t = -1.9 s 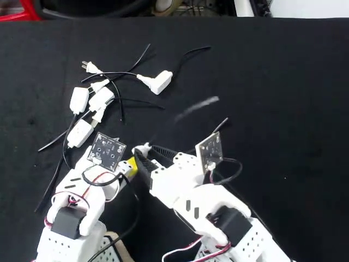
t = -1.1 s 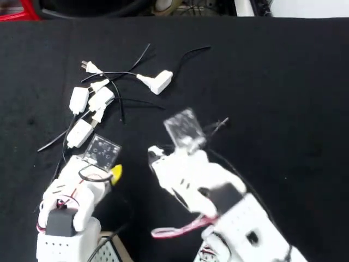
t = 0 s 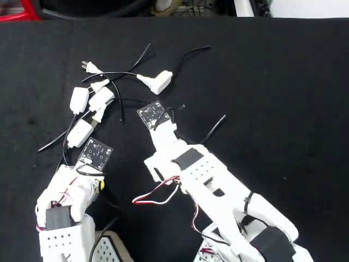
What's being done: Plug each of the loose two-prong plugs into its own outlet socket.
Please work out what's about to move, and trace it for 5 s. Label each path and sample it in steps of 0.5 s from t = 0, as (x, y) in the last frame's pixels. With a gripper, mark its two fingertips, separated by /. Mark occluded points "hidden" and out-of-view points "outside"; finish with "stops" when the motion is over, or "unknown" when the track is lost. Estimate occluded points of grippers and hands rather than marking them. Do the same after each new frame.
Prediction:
white outlet socket with black cord: (80, 134) (80, 134) (80, 134) (80, 134) (80, 134) (80, 134) (80, 134) (80, 134) (80, 134) (80, 134) (102, 154)
left gripper: (103, 181)/(97, 177) (103, 181)/(97, 177) (103, 181)/(97, 177) (103, 181)/(97, 177) (103, 181)/(97, 177) (92, 171)/(83, 168) (80, 151)/(64, 148) (87, 143)/(68, 135) (89, 141)/(71, 132) (92, 139)/(75, 128) (110, 160)/(95, 148)
right gripper: (160, 160)/(171, 154) (160, 154)/(171, 148) (173, 123)/(184, 118) (172, 101)/(183, 97) (172, 104)/(184, 100) (178, 109)/(192, 103) (194, 121)/(208, 115) (207, 132)/(221, 126) stops

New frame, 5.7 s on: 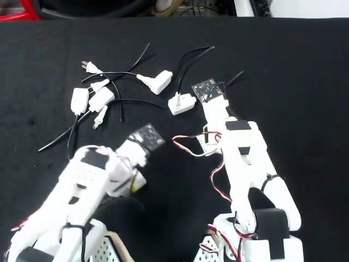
white outlet socket with black cord: (133, 182) (122, 171) stops
white two-prong plug with black cord: (100, 117) (100, 117) (100, 117) (100, 117) (100, 117) (100, 117) hidden hidden hidden (127, 130) (127, 133)
left gripper: (135, 189)/(124, 176) (115, 177)/(104, 162) (48, 156)/(35, 156) (59, 171)/(48, 170) (69, 174)/(58, 173) (70, 174)/(59, 173) (71, 174)/(60, 173) (71, 173)/(61, 172) (94, 167)/(85, 165) (116, 160)/(109, 157) (126, 156)/(120, 153)
right gripper: (207, 134)/(221, 128) (207, 134)/(221, 128) (156, 138)/(169, 128) (108, 117)/(125, 115) (97, 114)/(112, 115) (96, 113)/(105, 115) (93, 107)/(103, 109) (95, 98)/(105, 100) (107, 110)/(117, 109) (119, 121)/(129, 119) (124, 128)/(134, 124)

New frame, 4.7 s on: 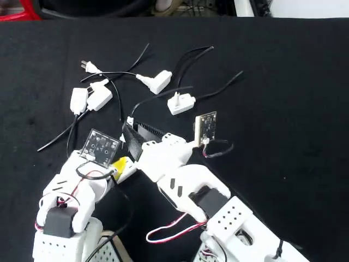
white outlet socket with black cord: (122, 171) (122, 171) (122, 171) (122, 171) (121, 171) (121, 172) (120, 172) (120, 173) (119, 176) (118, 178) (119, 186)
white two-prong plug with black cord: (127, 130) (127, 134) (127, 139) (126, 147) (125, 154) hidden hidden hidden hidden (122, 160) (124, 170)
left gripper: (125, 158)/(119, 154) (126, 155)/(121, 151) (127, 152)/(121, 149) (123, 149)/(117, 146) (117, 148)/(111, 146) (102, 156)/(95, 154) (88, 164)/(80, 162) (80, 169)/(70, 166) stops
right gripper: (124, 126)/(134, 122) (124, 129)/(134, 126) (124, 133)/(134, 130) (122, 144)/(132, 140) (121, 154)/(130, 148) (124, 157)/(133, 151) (126, 161)/(135, 154) (126, 164)/(135, 157) (123, 166)/(133, 159) (119, 165)/(130, 158) (119, 173)/(130, 167)

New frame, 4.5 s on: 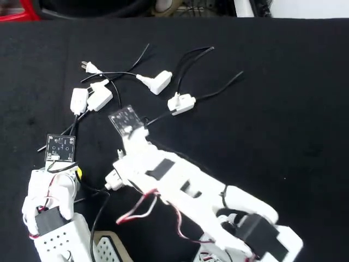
white outlet socket with black cord: (118, 178) (119, 186) (120, 187) (120, 186) (120, 186) (120, 186) (120, 185) (121, 185) (120, 186) (119, 185) (129, 171)
white two-prong plug with black cord: (122, 160) (124, 170) (125, 170) (121, 157) (121, 149) (126, 148) (131, 151) (135, 164) hidden hidden hidden
left gripper: (80, 169)/(70, 166) (80, 169)/(70, 166) (80, 169)/(70, 166) (87, 168)/(79, 165) (103, 163)/(95, 160) (120, 157)/(114, 153) (118, 154)/(112, 152) (95, 169)/(87, 167) (87, 175)/(78, 172) stops
right gripper: (119, 165)/(130, 158) (119, 173)/(130, 167) (118, 173)/(130, 167) (114, 159)/(127, 152) (114, 150)/(128, 144) (119, 148)/(132, 145) (124, 152)/(136, 148) (128, 165)/(140, 160) (127, 176)/(138, 169) (126, 178)/(137, 170) (136, 163)/(146, 156)

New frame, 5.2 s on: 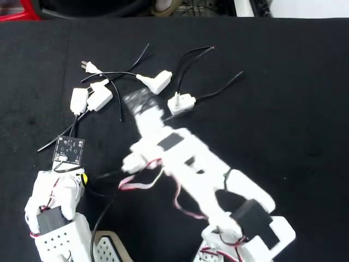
white outlet socket with black cord: (135, 161) (158, 148) (181, 135) (181, 135) (181, 135) (181, 135) (181, 135) (181, 135) hidden hidden hidden
white outlet socket with black cord: (100, 98) (100, 98) (100, 98) (100, 98) (100, 98) (100, 98) hidden hidden hidden hidden (85, 178)
left gripper: (85, 175)/(76, 172) (82, 164)/(71, 162) (78, 153)/(65, 152) (97, 130)/(79, 123) (106, 115)/(87, 106) (109, 107)/(91, 97) (110, 119)/(93, 108) (108, 142)/(93, 132) (100, 161)/(86, 150) (87, 177)/(75, 165) (77, 185)/(66, 174)
right gripper: (142, 153)/(153, 146) (162, 139)/(173, 133) (183, 126)/(194, 120) (194, 126)/(207, 120) (198, 127)/(212, 120) (197, 128)/(211, 121) (197, 130)/(211, 123) (197, 132)/(211, 126) (185, 134)/(199, 126) (166, 134)/(178, 124) (161, 138)/(172, 128)

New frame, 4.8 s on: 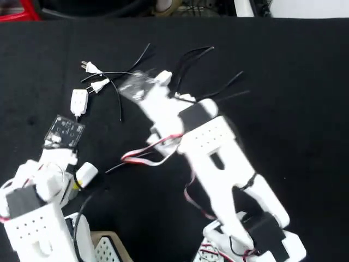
white two-prong plug with black cord: (92, 68) (92, 68) (92, 68) (92, 68) (92, 68) (92, 68) (93, 68) (94, 69) (103, 82) hidden hidden
left gripper: (80, 187)/(69, 175) (74, 182)/(62, 173) (78, 184)/(64, 175) (97, 194)/(82, 181) (82, 171)/(69, 168) (74, 166)/(63, 165) (77, 170)/(66, 169) stops
right gripper: (154, 134)/(165, 123) (173, 145)/(183, 135) (195, 157)/(206, 147) (222, 169)/(234, 162) (168, 149)/(180, 140) (123, 127)/(136, 116) (110, 116)/(124, 105) (110, 111)/(120, 103) (125, 99)/(133, 92) (132, 115)/(139, 107) (137, 139)/(143, 130)

